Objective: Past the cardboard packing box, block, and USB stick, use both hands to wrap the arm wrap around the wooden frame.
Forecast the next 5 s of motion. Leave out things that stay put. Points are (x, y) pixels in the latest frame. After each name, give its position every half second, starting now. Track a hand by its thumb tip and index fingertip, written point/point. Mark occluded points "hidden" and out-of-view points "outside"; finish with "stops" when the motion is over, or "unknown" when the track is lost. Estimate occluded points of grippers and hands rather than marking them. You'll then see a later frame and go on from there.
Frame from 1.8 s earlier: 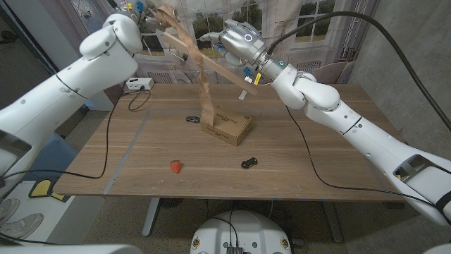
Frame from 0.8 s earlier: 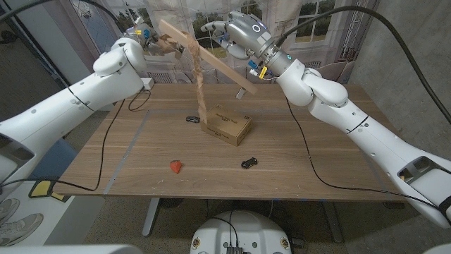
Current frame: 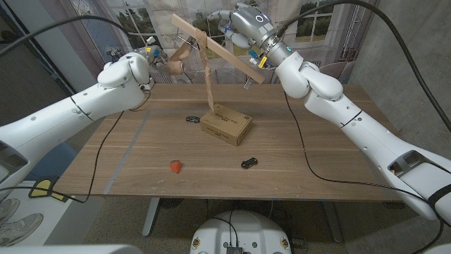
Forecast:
wooden clip hanger: (217, 50) (219, 49) (221, 48) (223, 49) (226, 50) (228, 51) (226, 53) (222, 56) (218, 57) (216, 59) (215, 61)
tan elastic bandage: (195, 66) (196, 69) (200, 73) (208, 73) (215, 72) (217, 67) (215, 56) (211, 43) (213, 48) (213, 53) (211, 54)
left robot hand: (169, 72)/(174, 60) (175, 86)/(180, 72) (187, 95)/(192, 81) (199, 95)/(203, 80) (206, 92)/(211, 76) (201, 72)/(204, 56) (198, 49)/(201, 31) (194, 25)/(191, 7) (192, 13)/(188, 1) (195, 8)/(191, 0) (189, 10)/(187, 1)
right robot hand: (220, 27)/(208, 18) (222, 25)/(211, 16) (223, 25)/(212, 16) (226, 27)/(214, 18) (229, 28)/(218, 19) (231, 29)/(220, 20) (233, 31)/(222, 21) (233, 34)/(222, 25) (229, 40)/(215, 31) (222, 47)/(207, 40) (220, 53)/(204, 46)

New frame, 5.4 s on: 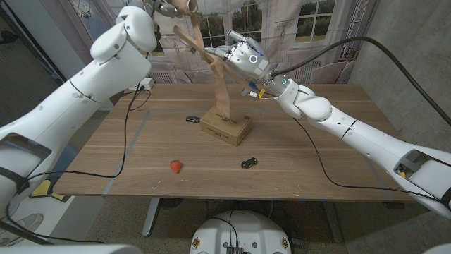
wooden clip hanger: (216, 62) (217, 62) (219, 61) (219, 63) (217, 59) (217, 55) (222, 51) (230, 48) (235, 47) (237, 49) (237, 51)
tan elastic bandage: (209, 55) (208, 57) (206, 58) (207, 62) (208, 65) (210, 67) (216, 67) (224, 65) (228, 65) (230, 65) (236, 67)
left robot hand: (178, 14)/(179, 1) (166, 24)/(167, 10) (153, 35)/(155, 19) (154, 47)/(156, 32) (164, 58)/(167, 44) (179, 68)/(181, 55) (194, 80)/(196, 67) (205, 88)/(208, 75) (214, 90)/(216, 78) (215, 77)/(218, 61) (210, 62)/(216, 45)
right robot hand: (221, 56)/(204, 50) (224, 52)/(208, 46) (228, 49)/(211, 41) (227, 46)/(210, 38) (226, 41)/(209, 32) (227, 36)/(211, 25) (230, 29)/(216, 17) (236, 22)/(225, 10) (242, 20)/(234, 8) (243, 23)/(235, 12) (246, 26)/(237, 17)

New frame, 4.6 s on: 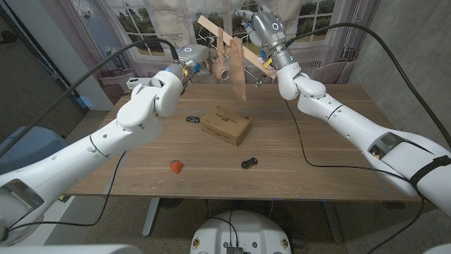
wooden clip hanger: (237, 49) (237, 52) (234, 46) (239, 47) (219, 62) (197, 97) (184, 140) (175, 167) stops
tan elastic bandage: (230, 65) (237, 67) (231, 53) (234, 49) (216, 54) (197, 89) (187, 141) (180, 172) (178, 171) stops
red toy strawberry: (175, 167) (175, 167) (175, 167) (175, 167) (175, 167) (172, 167) (166, 167) (160, 168) stops
left robot hand: (215, 75)/(218, 58) (209, 59)/(215, 42) (203, 40)/(207, 23) (201, 33)/(205, 16) (197, 37)/(197, 21) (187, 40)/(187, 26) (176, 40)/(180, 28) (166, 41)/(172, 31) (162, 41)/(162, 31) (165, 37)/(151, 27) (167, 40)/(155, 33)
right robot hand: (243, 23)/(235, 13) (247, 27)/(238, 18) (247, 28)/(240, 19) (246, 28)/(238, 19) (242, 25)/(235, 16) (238, 24)/(230, 14) (234, 24)/(226, 14) (231, 24)/(222, 14) (227, 26)/(220, 13) (219, 31)/(221, 9) (222, 35)/(229, 15)

